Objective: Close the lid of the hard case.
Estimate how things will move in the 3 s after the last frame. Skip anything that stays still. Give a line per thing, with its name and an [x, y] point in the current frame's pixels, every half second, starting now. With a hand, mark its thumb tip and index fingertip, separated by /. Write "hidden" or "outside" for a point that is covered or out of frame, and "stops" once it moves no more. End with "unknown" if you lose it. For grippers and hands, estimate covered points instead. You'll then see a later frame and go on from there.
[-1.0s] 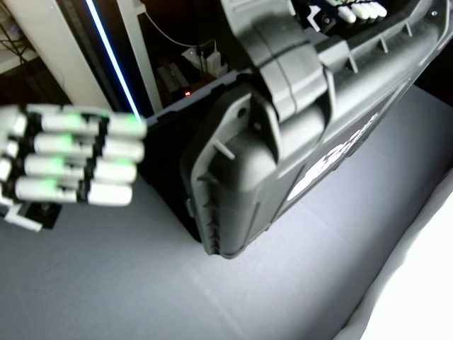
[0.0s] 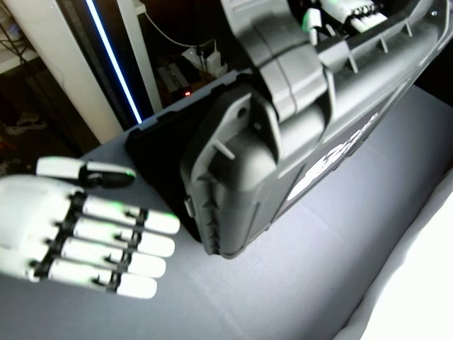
black hard case lid: [303, 118] [303, 118] [297, 114] [277, 110] [246, 114] [225, 125] [229, 140]
left robot hand: [134, 176]/[179, 225] [178, 200]/[231, 256] [194, 201]/[250, 257] [182, 184]/[241, 234] [170, 169]/[227, 206] [157, 164]/[207, 195] [130, 171]/[172, 210]
right robot hand: [314, 47]/[377, 48] [339, 73]/[404, 94] [341, 82]/[404, 111] [329, 72]/[389, 100] [315, 65]/[370, 90] [302, 65]/[356, 87] [297, 59]/[353, 70]

